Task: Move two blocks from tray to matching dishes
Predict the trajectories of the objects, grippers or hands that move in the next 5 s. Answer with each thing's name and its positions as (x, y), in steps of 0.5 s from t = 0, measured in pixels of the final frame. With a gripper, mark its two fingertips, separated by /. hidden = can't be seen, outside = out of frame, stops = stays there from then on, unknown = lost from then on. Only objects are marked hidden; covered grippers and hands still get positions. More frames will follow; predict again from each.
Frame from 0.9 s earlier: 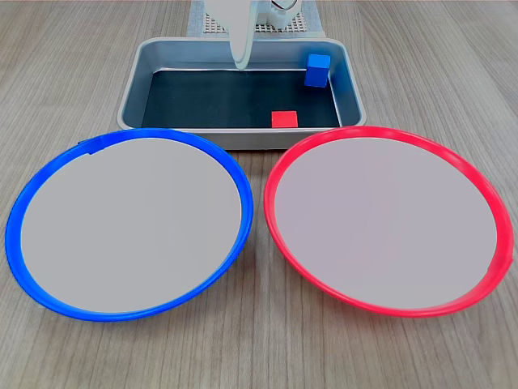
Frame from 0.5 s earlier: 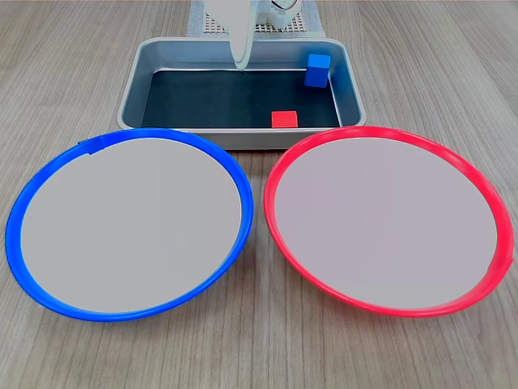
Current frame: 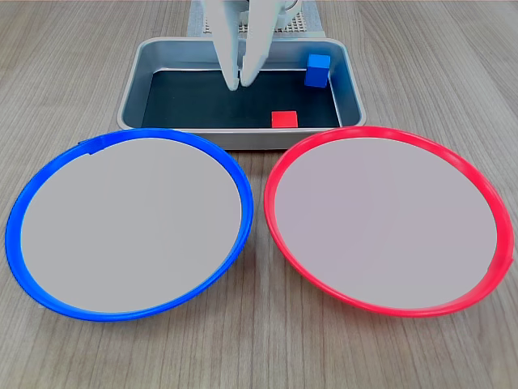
red cube: (284, 126) (284, 126) (327, 99) (369, 192) (381, 229) (386, 243) (391, 257) stops
blue cube: (317, 70) (317, 70) (319, 72) (320, 73) (319, 73) (318, 73) (317, 73) (295, 65) (203, 133) (167, 192) (148, 243)
white robot gripper: (233, 89)/(245, 85) (255, 118)/(297, 117) (307, 98)/(348, 95) (340, 156)/(392, 171) (331, 145)/(382, 160) (313, 110)/(360, 121) (296, 76)/(337, 81) (279, 61)/(311, 67) (202, 127)/(208, 141) (207, 112)/(207, 121) (236, 71)/(236, 73)

